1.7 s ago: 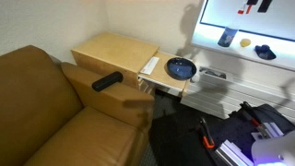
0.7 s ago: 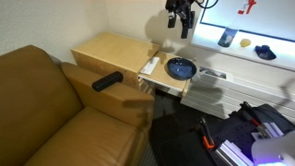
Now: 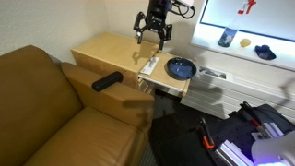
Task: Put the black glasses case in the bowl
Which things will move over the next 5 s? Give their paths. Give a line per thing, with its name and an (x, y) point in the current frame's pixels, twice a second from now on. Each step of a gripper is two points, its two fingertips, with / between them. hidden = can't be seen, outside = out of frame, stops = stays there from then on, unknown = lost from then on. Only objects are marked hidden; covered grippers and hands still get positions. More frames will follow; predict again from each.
gripper: (160, 49)/(141, 44) (149, 54)/(128, 49) (135, 59)/(117, 54) (130, 62)/(114, 57) (129, 64)/(113, 59) (125, 64)/(111, 59) (124, 65)/(111, 60) (118, 70)/(104, 65) (118, 72)/(105, 67) (117, 80)/(105, 75) (116, 83)/(104, 78)

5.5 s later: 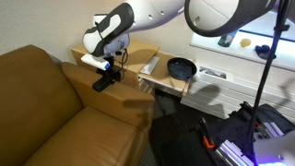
black glasses case: (106, 81) (106, 78) (106, 68) (112, 66) (120, 68) (138, 64) (159, 66) (176, 67) (190, 64) (195, 64) (193, 66)
gripper: (113, 83)/(105, 80) (112, 80)/(105, 77) (111, 68)/(104, 64) (120, 71)/(114, 67) (119, 73)/(115, 69) (141, 68)/(139, 63) (164, 71)/(165, 66) (171, 73)/(172, 68) (193, 68)/(197, 64) (192, 68)/(196, 65) (190, 70)/(194, 67)

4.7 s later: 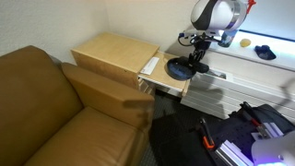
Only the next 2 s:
black glasses case: (194, 65) (192, 66) (188, 66) (184, 67) (183, 67)
gripper: (191, 69)/(195, 66) (190, 70)/(194, 67) (186, 70)/(190, 67) (181, 72)/(185, 70) (180, 72)/(187, 68)

